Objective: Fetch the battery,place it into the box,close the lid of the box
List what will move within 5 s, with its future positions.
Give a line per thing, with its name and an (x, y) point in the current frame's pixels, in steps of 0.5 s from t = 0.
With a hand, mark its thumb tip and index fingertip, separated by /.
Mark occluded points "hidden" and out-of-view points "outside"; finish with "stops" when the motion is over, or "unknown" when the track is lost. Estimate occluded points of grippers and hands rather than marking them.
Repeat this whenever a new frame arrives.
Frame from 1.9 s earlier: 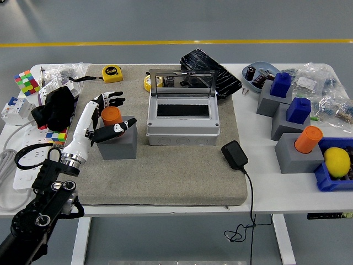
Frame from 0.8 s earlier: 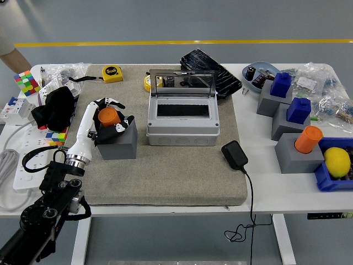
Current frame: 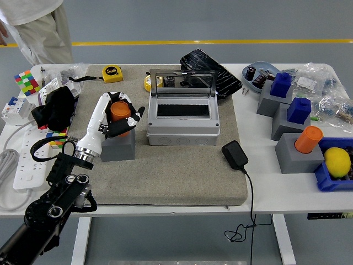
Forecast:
orange cylindrical battery: (121, 118) (177, 105) (178, 108) (173, 108) (172, 111) (172, 114) stops
transparent box lid: (183, 83) (183, 83) (183, 83) (183, 83) (183, 84) (183, 85) (184, 86) (184, 88) (184, 95) (184, 102) (184, 107)
white and black robot hand: (144, 108)/(135, 113) (202, 110)/(194, 95) (197, 118)/(195, 106) (191, 120)/(192, 107) (192, 122)/(201, 96) (194, 112)/(206, 74) (191, 97)/(195, 55) (188, 110)/(192, 71) (196, 117)/(199, 78) (199, 103)/(195, 62) (164, 79)/(152, 45)
human hand on the left: (8, 36)/(6, 45) (80, 46)/(80, 54) (88, 44)/(85, 50) (97, 37)/(94, 43) (96, 36)/(94, 42) (92, 36)/(91, 43) (89, 33)/(88, 39) (98, 20)/(97, 28) (126, 22)/(124, 28) outside outside
human hand on the right: outside outside (207, 17)/(208, 22) (201, 30)/(202, 35) (199, 31)/(200, 35) (198, 27)/(199, 33) (179, 32)/(184, 42) (156, 65)/(163, 79) (157, 73)/(164, 81) (120, 54)/(127, 59) (46, 15)/(50, 20)

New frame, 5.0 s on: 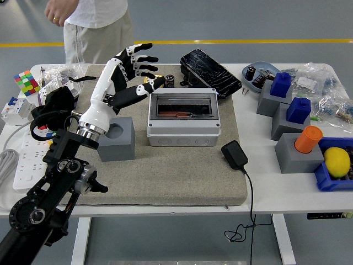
white and black robot hand: (164, 79)/(152, 45) (109, 78)/(94, 55) (86, 78)/(71, 58) (78, 95)/(69, 77) (74, 106)/(69, 88) (81, 106)/(72, 90) (87, 110)/(77, 95) (89, 110)/(79, 95) (89, 108)/(80, 93) stops

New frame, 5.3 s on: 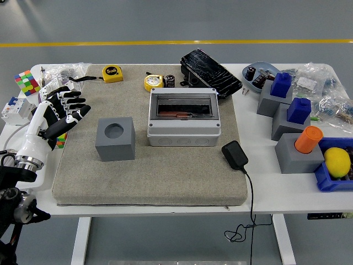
white and black robot hand: (90, 107)/(81, 93) (91, 107)/(82, 93) (91, 108)/(81, 94) (90, 106)/(81, 93) (90, 104)/(81, 91) (91, 104)/(82, 91) (92, 104)/(83, 91) (92, 104)/(83, 91) (92, 103)/(83, 90) (91, 101)/(82, 88) (91, 99)/(82, 86)

